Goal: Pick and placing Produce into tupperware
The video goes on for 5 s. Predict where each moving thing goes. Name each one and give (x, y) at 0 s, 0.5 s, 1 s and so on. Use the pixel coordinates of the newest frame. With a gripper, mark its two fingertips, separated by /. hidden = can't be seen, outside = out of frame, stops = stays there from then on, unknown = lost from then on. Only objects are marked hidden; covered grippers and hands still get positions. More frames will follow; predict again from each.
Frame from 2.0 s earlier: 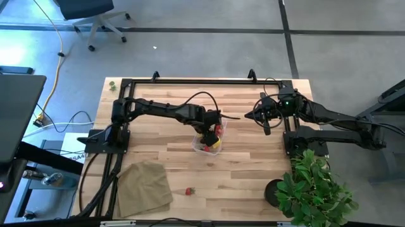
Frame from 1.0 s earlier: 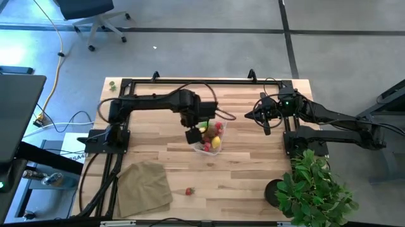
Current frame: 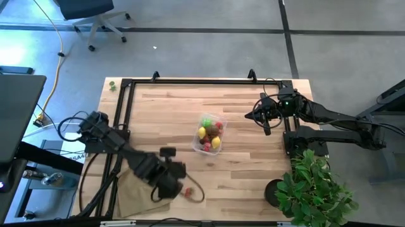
red strawberry: (190, 191) (190, 191) (190, 191) (190, 191) (190, 191) (190, 191) (190, 191) (190, 191) (190, 191) (190, 190) (194, 171)
robot's left gripper: (175, 169)/(175, 171) (181, 187)/(181, 187) (185, 192)/(185, 192) (185, 188)/(187, 195) (185, 188)/(189, 197) (184, 186)/(189, 198) (187, 186)/(192, 197) (188, 186)/(191, 194) (189, 186)/(190, 192) (189, 186)/(191, 192) (196, 169)/(198, 175)

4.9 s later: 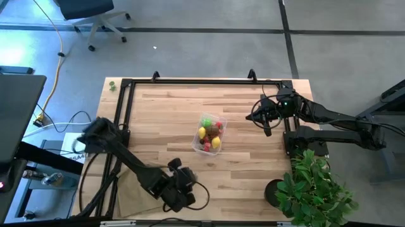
red strawberry: (193, 178) (196, 141) hidden hidden hidden hidden hidden (201, 146) stops
robot's left gripper: (194, 176)/(196, 182) (198, 137)/(200, 144) (208, 126)/(207, 132) (207, 133)/(206, 138) (208, 135)/(207, 140) (209, 136)/(207, 142) (208, 135)/(206, 144) (209, 135)/(206, 145) (206, 128)/(203, 139) (194, 107)/(194, 117) (187, 94)/(188, 104)

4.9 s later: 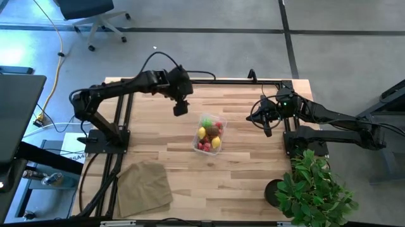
robot's left gripper: (187, 94)/(188, 104) (190, 98)/(190, 103) (176, 104)/(176, 105) (166, 117)/(166, 117) (157, 115)/(157, 115) (156, 117)/(156, 117) (159, 121)/(159, 121) stops
robot's right gripper: (246, 119)/(246, 119) (246, 119)/(246, 119) (246, 119)/(246, 119) (246, 119)/(246, 119) (246, 119)/(246, 119) (246, 119)/(246, 119) (246, 119)/(246, 119) (246, 119)/(246, 119) (243, 113)/(243, 113) (279, 84)/(279, 84) (286, 115)/(286, 115)

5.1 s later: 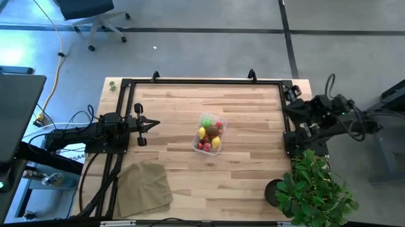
robot's right gripper: (284, 110)/(284, 110) (284, 100)/(284, 100) (297, 98)/(297, 98) (281, 109)/(281, 109) (269, 114)/(269, 114) (256, 119)/(256, 119) (254, 123)/(254, 123) stops

